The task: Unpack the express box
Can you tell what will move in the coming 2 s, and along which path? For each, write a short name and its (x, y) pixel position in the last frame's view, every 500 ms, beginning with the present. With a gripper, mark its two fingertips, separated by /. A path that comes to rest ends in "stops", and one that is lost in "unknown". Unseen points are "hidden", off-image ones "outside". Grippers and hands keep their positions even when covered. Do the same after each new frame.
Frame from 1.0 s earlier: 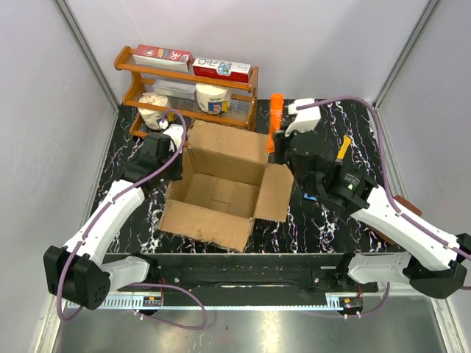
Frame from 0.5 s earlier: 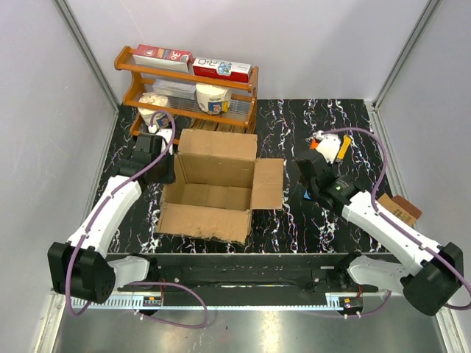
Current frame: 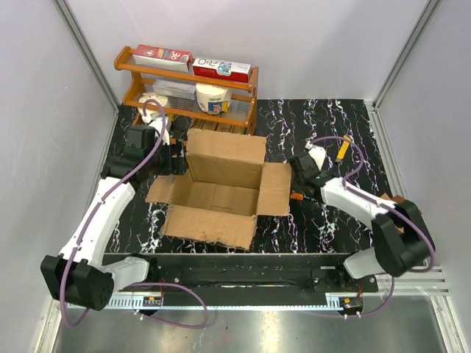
robot's left gripper: (165, 166)/(187, 166) (155, 155)/(181, 156) (154, 146)/(180, 146) (131, 163)/(158, 154) (121, 169)/(148, 158)
robot's right gripper: (301, 186)/(301, 186) (293, 179)/(304, 182) (311, 160)/(332, 168) (360, 146)/(388, 162) (381, 147)/(413, 164)

